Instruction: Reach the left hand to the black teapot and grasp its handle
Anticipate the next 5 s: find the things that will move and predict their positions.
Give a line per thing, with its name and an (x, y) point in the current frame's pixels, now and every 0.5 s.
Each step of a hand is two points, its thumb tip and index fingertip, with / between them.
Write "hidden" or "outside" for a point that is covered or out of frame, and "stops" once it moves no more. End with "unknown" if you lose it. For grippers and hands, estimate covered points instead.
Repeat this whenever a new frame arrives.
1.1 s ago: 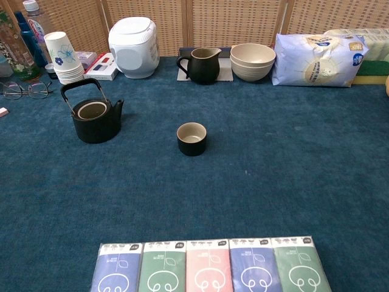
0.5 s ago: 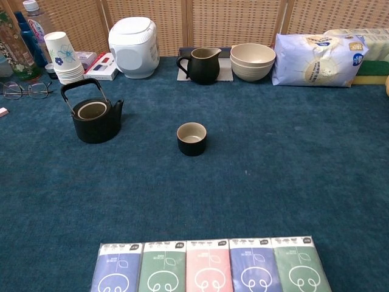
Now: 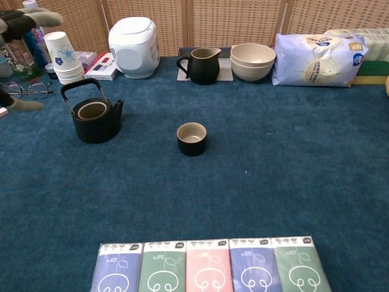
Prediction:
black teapot: (94, 113) (94, 113) (94, 113) (94, 113) (88, 108) (80, 103) (76, 100) (76, 100) (76, 100) (75, 102) (71, 107)
five-fingered robot hand: (43, 106)/(62, 21) (93, 113)/(119, 39) (108, 120)/(134, 54) (108, 125)/(133, 63) (97, 122)/(120, 63) (71, 115)/(95, 56) (50, 104)/(78, 45) (48, 89)/(80, 35) (70, 86)/(96, 42) (77, 91)/(94, 62) (80, 89)/(87, 75)

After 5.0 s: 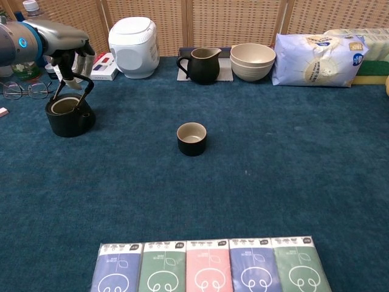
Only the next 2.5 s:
black teapot: (71, 107) (71, 107) (75, 102) (87, 82) (98, 81) (110, 83)
five-fingered robot hand: (80, 89)/(87, 75) (80, 93)/(85, 77) (76, 84)/(73, 69) (83, 64)/(75, 49) (95, 58)/(88, 41) (107, 60)/(100, 43)

